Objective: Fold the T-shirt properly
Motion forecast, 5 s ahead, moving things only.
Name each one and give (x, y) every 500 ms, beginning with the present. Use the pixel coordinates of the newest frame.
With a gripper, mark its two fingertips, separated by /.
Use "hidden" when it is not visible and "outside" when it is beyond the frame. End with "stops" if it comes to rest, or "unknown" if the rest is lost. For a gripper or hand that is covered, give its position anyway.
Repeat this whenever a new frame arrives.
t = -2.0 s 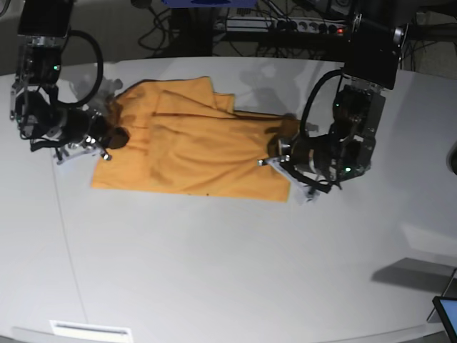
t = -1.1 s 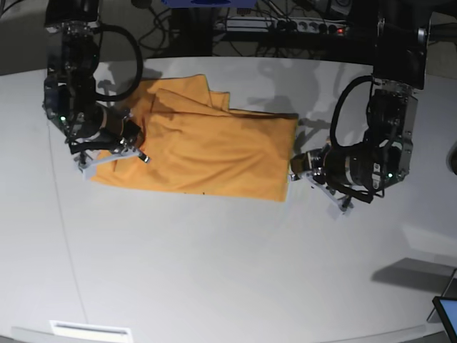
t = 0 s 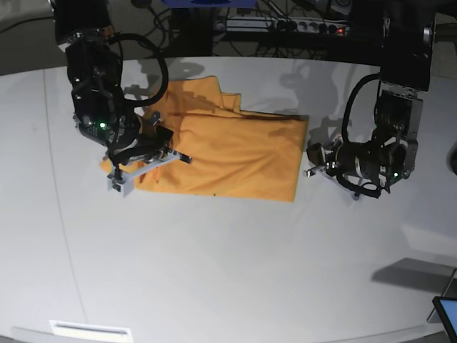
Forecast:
orange T-shirt: (208, 146) (210, 147) (220, 147) (229, 144) (239, 141) (241, 140) (242, 138) stops
robot's left gripper: (305, 152)/(305, 152) (288, 146)/(287, 146) (287, 144)/(287, 144) (279, 141)/(279, 141) (296, 140)/(296, 140) (333, 174)/(333, 174) (350, 187)/(350, 187) (356, 181)/(356, 181) (355, 181)/(355, 181) (357, 174)/(357, 174) (351, 173)/(351, 173)
robot's right gripper: (166, 154)/(165, 154) (193, 143)/(191, 142) (226, 158)/(225, 158) (264, 152)/(262, 151) (279, 148)/(277, 148) (256, 165)/(255, 165) (265, 159)/(264, 159) (276, 152)/(275, 152) (302, 133)/(285, 137) (243, 167)/(226, 168) (162, 175)/(162, 175)

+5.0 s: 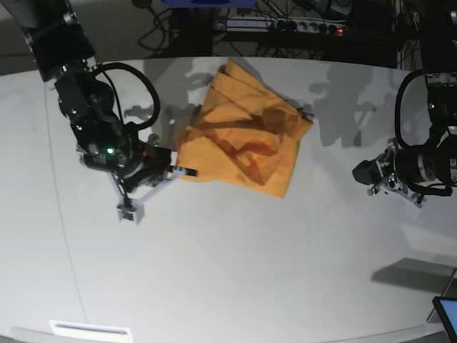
robot's left gripper: (351, 173)/(351, 173) (350, 172)/(350, 172) (350, 173)/(350, 173) (350, 174)/(350, 174) (386, 193)/(386, 193) (388, 162)/(388, 162) (397, 159)/(397, 159) (404, 192)/(404, 192) (386, 186)/(386, 186) (354, 129)/(354, 129) (338, 53)/(338, 53)
robot's right gripper: (162, 175)/(162, 175) (150, 157)/(150, 157) (199, 153)/(199, 152) (257, 150)/(256, 150) (194, 171)/(193, 171) (127, 142)/(127, 142) (76, 138)/(76, 138) (35, 207)/(35, 207) (8, 177)/(8, 177) outside (3, 39)/(3, 39)

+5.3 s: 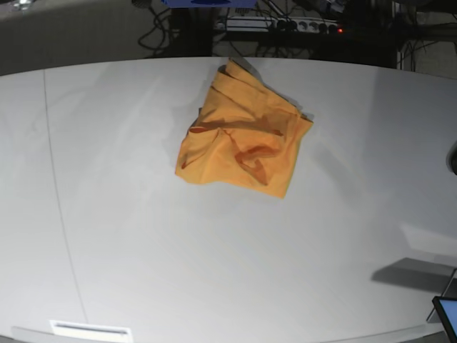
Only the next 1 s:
robot's right gripper: outside outside (115, 22)/(115, 22)

